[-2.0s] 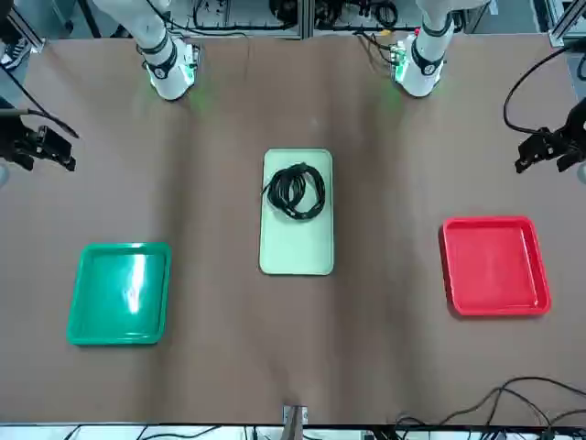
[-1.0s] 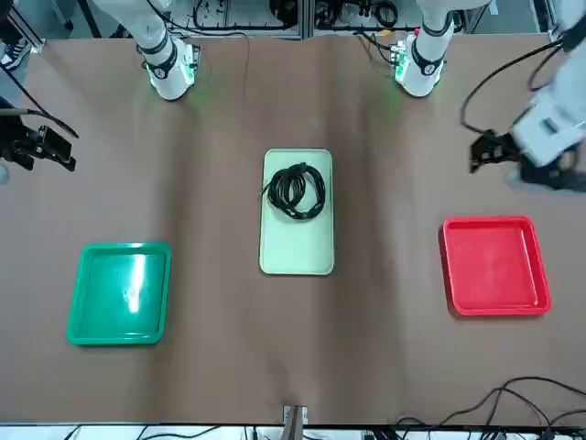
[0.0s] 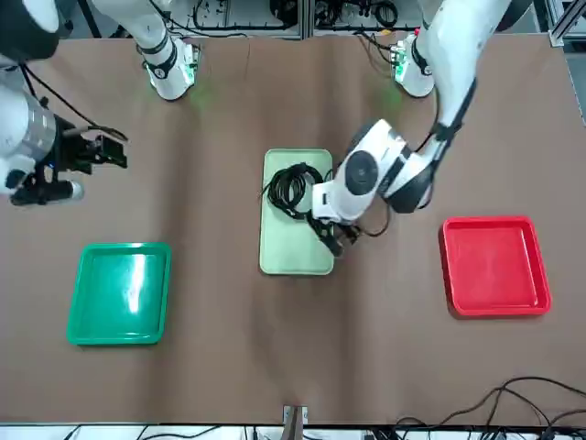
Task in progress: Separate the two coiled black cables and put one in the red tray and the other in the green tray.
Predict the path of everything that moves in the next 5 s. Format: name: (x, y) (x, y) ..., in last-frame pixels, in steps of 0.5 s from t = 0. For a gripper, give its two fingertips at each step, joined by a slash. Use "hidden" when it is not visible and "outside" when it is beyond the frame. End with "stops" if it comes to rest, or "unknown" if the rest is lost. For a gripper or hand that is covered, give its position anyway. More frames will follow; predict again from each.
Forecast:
left gripper: (126, 158)/(125, 167) (153, 173)/(153, 181) (178, 178)/(180, 185) (190, 179)/(192, 186) (191, 179)/(193, 186) (191, 179)/(193, 186) (191, 179)/(193, 186) (196, 181)/(198, 188) (203, 186)/(205, 192) (211, 191)/(211, 198) (219, 199)/(220, 214)
right gripper: (316, 209)/(333, 214) (300, 205)/(318, 211) (296, 201)/(312, 208) (295, 201)/(311, 207) (295, 200)/(311, 206) (294, 198)/(310, 204) (296, 198)/(307, 202) (299, 200)/(305, 203) (298, 204)/(304, 207) (298, 204)/(303, 207) (298, 191)/(304, 193)

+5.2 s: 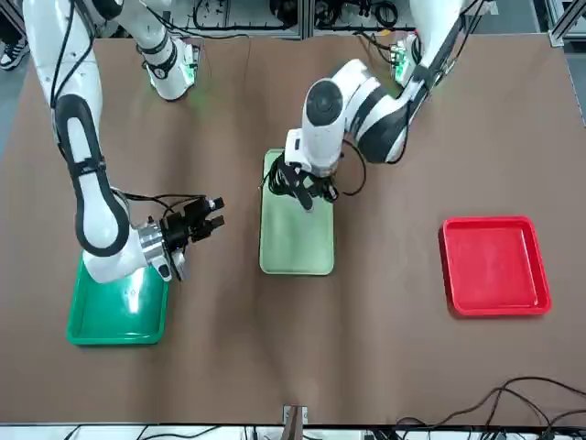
small coiled black cable: (285, 177) (280, 174) (267, 177) (261, 175) (259, 176) (256, 179) (252, 181) (221, 189) (172, 218) (139, 260) (126, 281)
large coiled black cable: (295, 175) (292, 169) (281, 170) (278, 168) (279, 168) (279, 169) (279, 169) (286, 174) (328, 209) (391, 236) (458, 240)
left gripper: (223, 202)/(223, 220) (226, 196)/(232, 214) (241, 186)/(250, 203) (249, 185)/(256, 200) (245, 185)/(251, 197) (241, 183)/(245, 193) (236, 181)/(239, 188) (204, 187)/(207, 193) (155, 212)/(157, 218) (125, 250)/(126, 255) (113, 270)/(114, 275)
right gripper: (299, 185)/(304, 188) (295, 181)/(300, 184) (285, 183)/(291, 187) (283, 181)/(288, 185) (283, 182)/(289, 186) (283, 182)/(289, 186) (284, 183)/(289, 187) (292, 188)/(298, 192) (334, 229)/(338, 234) (405, 254)/(408, 261) (480, 246)/(481, 253)

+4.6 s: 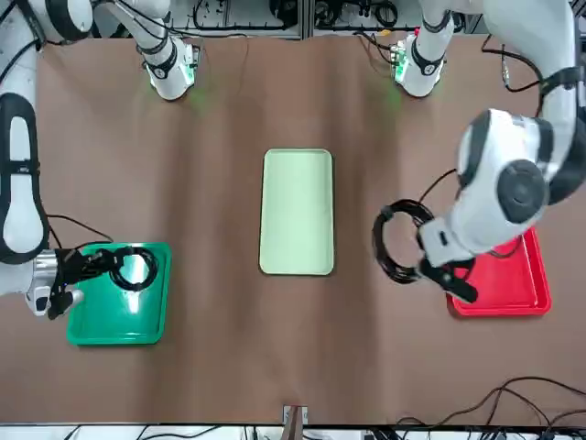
small coiled black cable: (134, 269) (124, 285) (123, 294) (124, 302) stops
large coiled black cable: (404, 241) (472, 240) (493, 249) (502, 260) (500, 267) stops
left gripper: (120, 258)/(121, 263) (111, 273)/(112, 278) (109, 276)/(101, 287) (108, 276)/(91, 294) (88, 266)/(67, 289) (60, 257)/(30, 275) (45, 225)/(8, 232) (61, 189)/(18, 189) (61, 177)/(17, 173) (59, 173)/(15, 168) (61, 172)/(18, 168)
right gripper: (420, 258)/(423, 265) (494, 242)/(496, 250) (516, 247)/(517, 253) (525, 256)/(526, 262) (524, 251)/(535, 260) (536, 260)/(565, 270) (533, 244)/(569, 249) (529, 195)/(570, 196) (525, 178)/(570, 179) (517, 175)/(562, 176) (512, 173)/(554, 174)

